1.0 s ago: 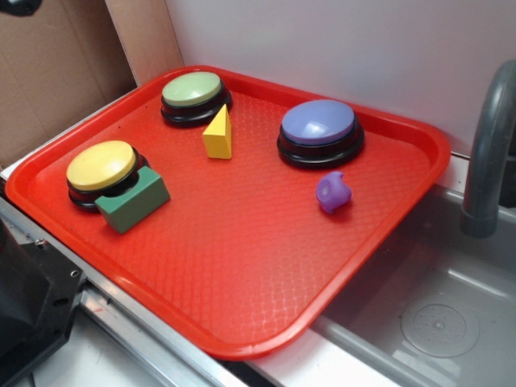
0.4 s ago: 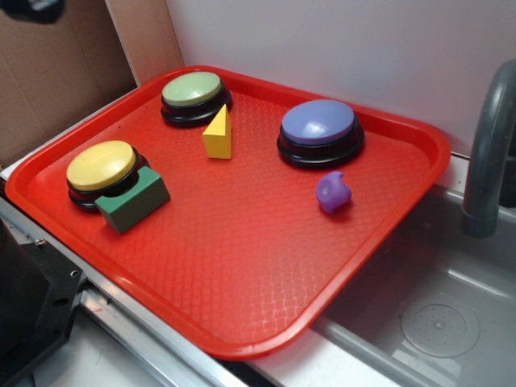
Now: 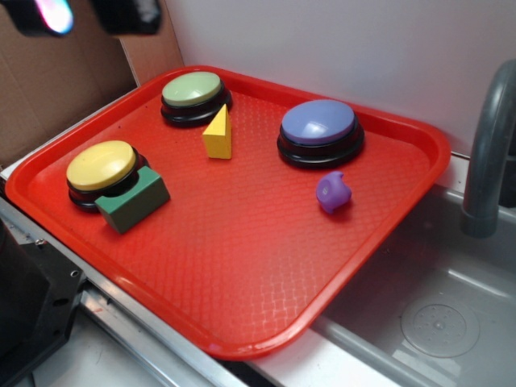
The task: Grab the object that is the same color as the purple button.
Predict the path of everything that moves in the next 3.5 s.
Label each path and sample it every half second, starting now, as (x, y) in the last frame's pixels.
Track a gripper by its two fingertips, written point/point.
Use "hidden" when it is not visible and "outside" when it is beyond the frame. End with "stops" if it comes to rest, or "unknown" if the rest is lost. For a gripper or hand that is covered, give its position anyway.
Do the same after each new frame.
small purple toy: (333, 192) (333, 192) (333, 192) (333, 192) (333, 192) (302, 154) (271, 116) (239, 78)
robot's right gripper: (65, 39)/(134, 37) (190, 89)/(268, 72) (263, 147)/(337, 130) (298, 187)/(368, 172) (312, 209)/(379, 197) (318, 207)/(361, 201) (292, 169)/(335, 170) (229, 101)/(270, 108)

